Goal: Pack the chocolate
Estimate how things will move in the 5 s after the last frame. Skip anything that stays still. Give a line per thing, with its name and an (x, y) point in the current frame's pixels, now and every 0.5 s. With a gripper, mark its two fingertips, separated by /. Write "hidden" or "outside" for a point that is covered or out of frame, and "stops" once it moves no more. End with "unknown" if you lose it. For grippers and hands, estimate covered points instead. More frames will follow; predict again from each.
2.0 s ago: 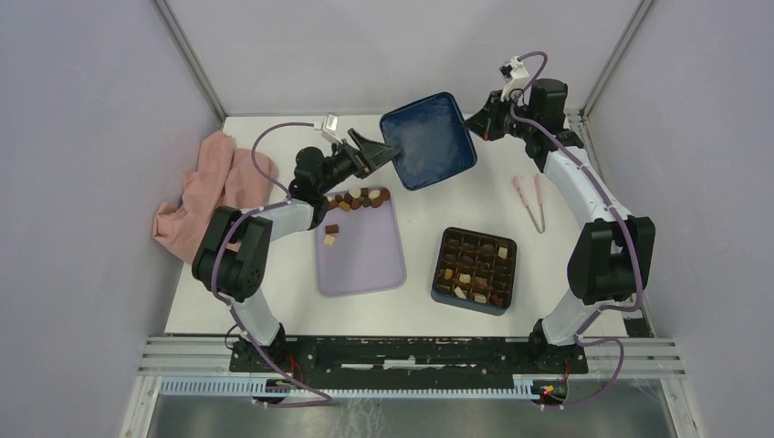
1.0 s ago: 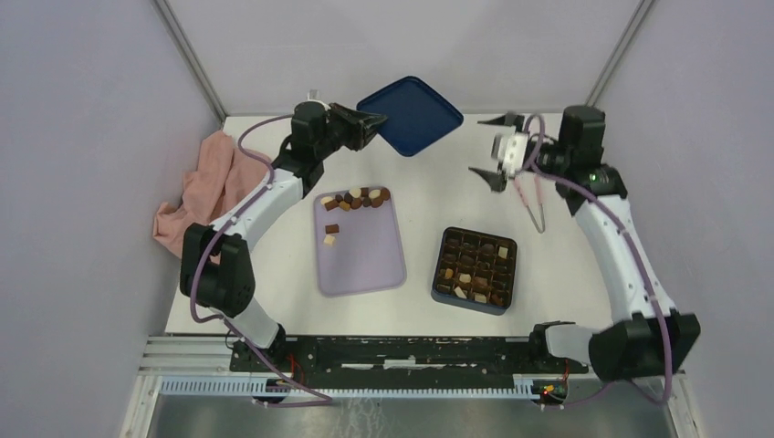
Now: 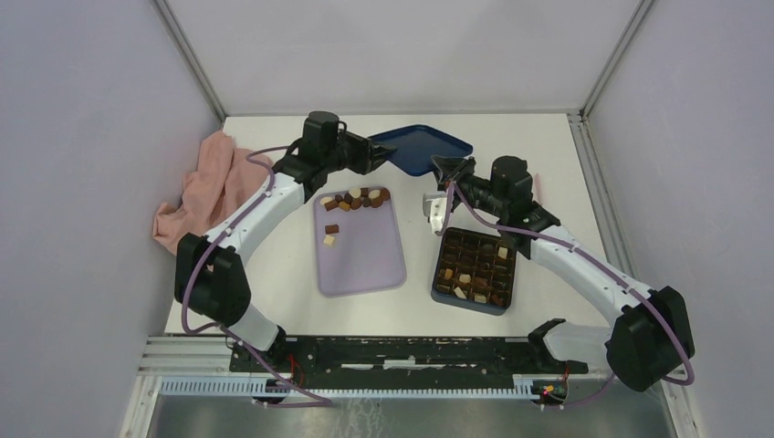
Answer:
dark blue box lid: (420, 149) (440, 132) (439, 162) (428, 179) (434, 180) (454, 188) (486, 178) (506, 173) (506, 178) stops
dark compartmented chocolate box: (474, 270) (474, 270) (474, 270) (474, 270) (474, 270) (474, 270) (474, 270) (474, 270) (469, 264) (456, 246) (444, 225)
robot's left gripper: (395, 151)/(396, 149) (356, 163)/(368, 133) (364, 159)/(385, 163) (384, 161)/(391, 168) (401, 166)/(402, 166) (421, 172)/(421, 172) (386, 175)/(405, 167) (420, 235)/(440, 238) (436, 249)/(445, 251) (431, 233)/(431, 233) (400, 205)/(420, 203)
robot's right gripper: (430, 162)/(430, 159) (457, 155)/(457, 155) (462, 160)/(462, 160) (457, 173)/(457, 172) (465, 177)/(467, 174) (468, 191)/(469, 191) (507, 176)/(508, 176) (515, 174)/(516, 174) stops

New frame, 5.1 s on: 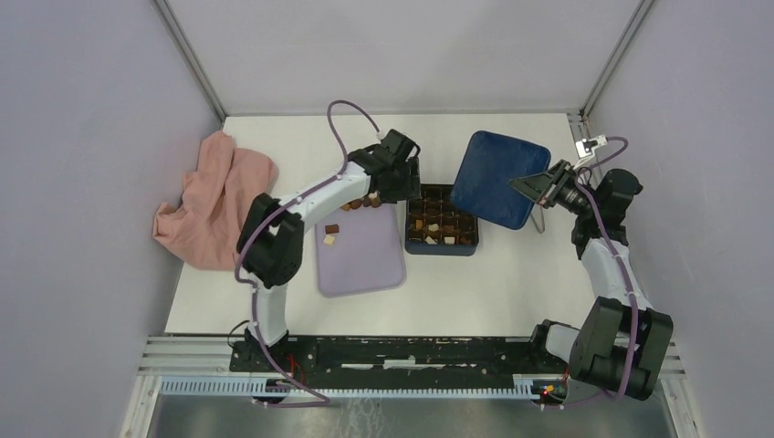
dark blue box lid: (499, 179) (449, 207) (436, 206) (437, 207) (439, 208) (440, 209) stops
robot's left gripper: (396, 200)/(419, 197) (345, 193)/(373, 182) (371, 208)/(389, 200) (390, 212)/(408, 206) (400, 214)/(418, 209) (405, 217)/(423, 213) stops
robot's right gripper: (508, 182)/(508, 182) (460, 205)/(460, 206) (446, 203)/(447, 203) (448, 205)/(448, 206) (451, 207)/(452, 208) (454, 203)/(458, 205) (464, 202)/(473, 204) (474, 202)/(484, 194) (431, 250)/(431, 249) (437, 253)/(437, 252) (459, 243)/(459, 242)

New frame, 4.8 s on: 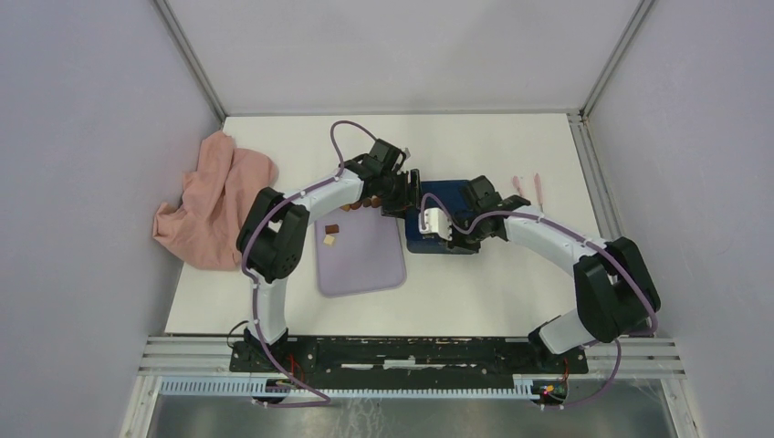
dark blue box lid: (443, 214) (447, 211) (451, 210) (453, 208) (453, 208) (453, 208) (458, 207) (459, 207) (453, 208) stops
dark compartmented chocolate box: (441, 219) (446, 216) (451, 214) (453, 213) (453, 213) (453, 213) (458, 212) (459, 212) (453, 212) stops
robot's left gripper: (408, 217)/(427, 214) (413, 220)/(432, 217) (416, 221)/(435, 218) (418, 219)/(440, 216) (413, 194)/(435, 191) (400, 205)/(405, 204) (419, 217)/(424, 216) (420, 205)/(425, 205) (412, 206)/(419, 206) (407, 192)/(415, 192) (400, 199)/(402, 199)
robot's right gripper: (451, 248)/(451, 248) (459, 247)/(459, 245) (472, 204)/(495, 191) (472, 211)/(487, 210) (480, 209)/(489, 209) (480, 208)/(488, 209) (480, 209)/(493, 210) (479, 209)/(492, 210) (474, 209)/(483, 209) stops

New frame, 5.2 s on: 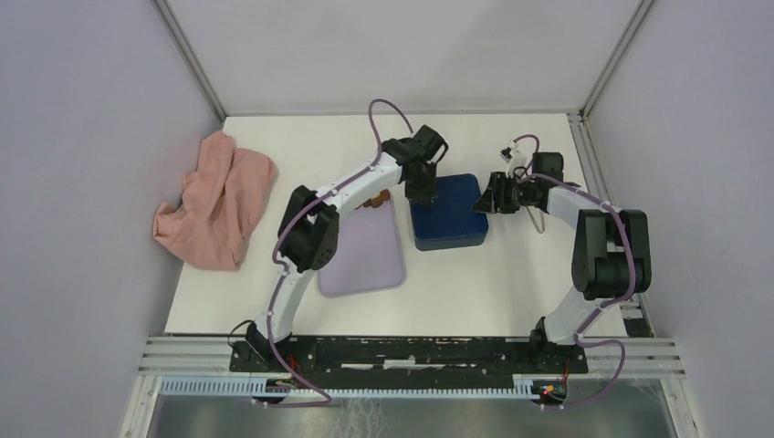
robot's left gripper: (429, 205)/(431, 205) (426, 202)/(434, 202) (435, 210)/(440, 210) (434, 210)/(439, 209) (434, 210)/(439, 209) (434, 210)/(439, 209) (434, 211)/(439, 210) (436, 210)/(441, 209) (436, 209)/(440, 208) (435, 200)/(445, 197) (403, 147)/(409, 144)
robot's right gripper: (473, 209)/(482, 208) (472, 209)/(482, 208) (474, 208)/(485, 206) (492, 175)/(502, 165) (475, 227)/(475, 227) (479, 205)/(479, 204) (471, 187)/(471, 187) (465, 184)/(466, 183) (465, 183)/(465, 183) (469, 192)/(470, 189) (476, 269)/(475, 267)

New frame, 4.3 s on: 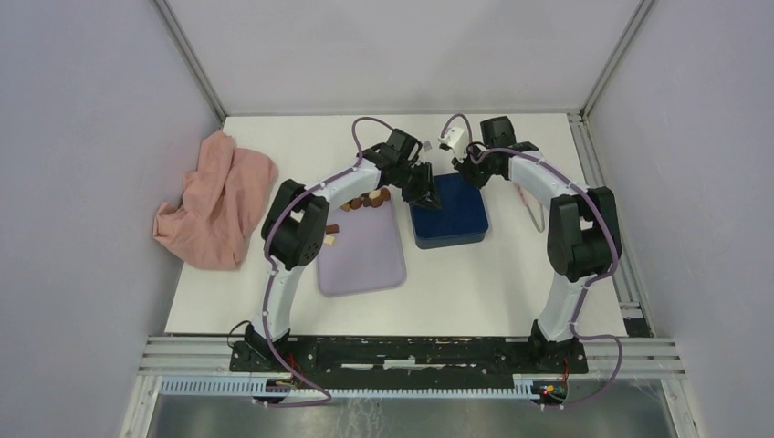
dark blue box lid: (449, 207) (449, 208) (449, 210) (457, 211) stops
dark compartmented chocolate box: (449, 212) (449, 213) (449, 215) (457, 215) stops
robot's left gripper: (437, 209)/(441, 208) (411, 153)/(419, 150) (417, 182)/(422, 180) (420, 214)/(426, 212) (417, 216)/(418, 216) (425, 220)/(425, 220) (425, 221)/(425, 221) (419, 200)/(424, 198) (425, 213)/(435, 208) (427, 218)/(430, 217) (425, 221)/(429, 219)
robot's right gripper: (466, 181)/(466, 181) (471, 230)/(471, 227) (479, 249)/(479, 246) (499, 206)/(504, 200) (521, 203)/(527, 199) (496, 205)/(501, 202) (487, 179)/(492, 174) (436, 192)/(437, 189) (438, 225)/(438, 222) (433, 158)/(434, 155) (427, 194)/(427, 193)

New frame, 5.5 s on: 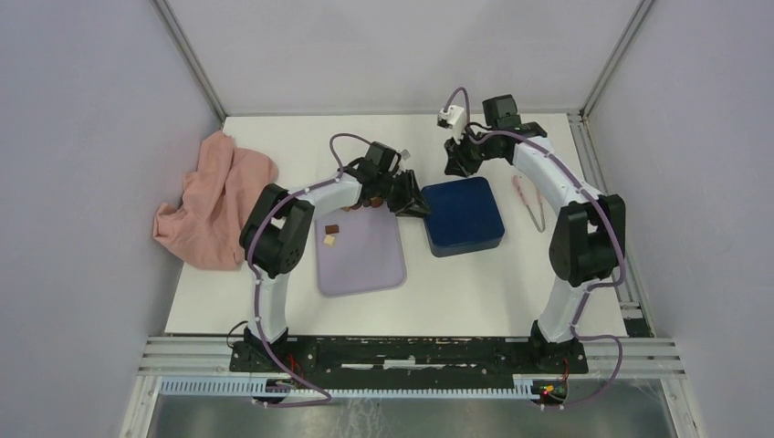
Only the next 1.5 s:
robot's right gripper: (445, 172)/(447, 167) (486, 230)/(487, 228) (488, 188)/(489, 186) (482, 184)/(483, 183)

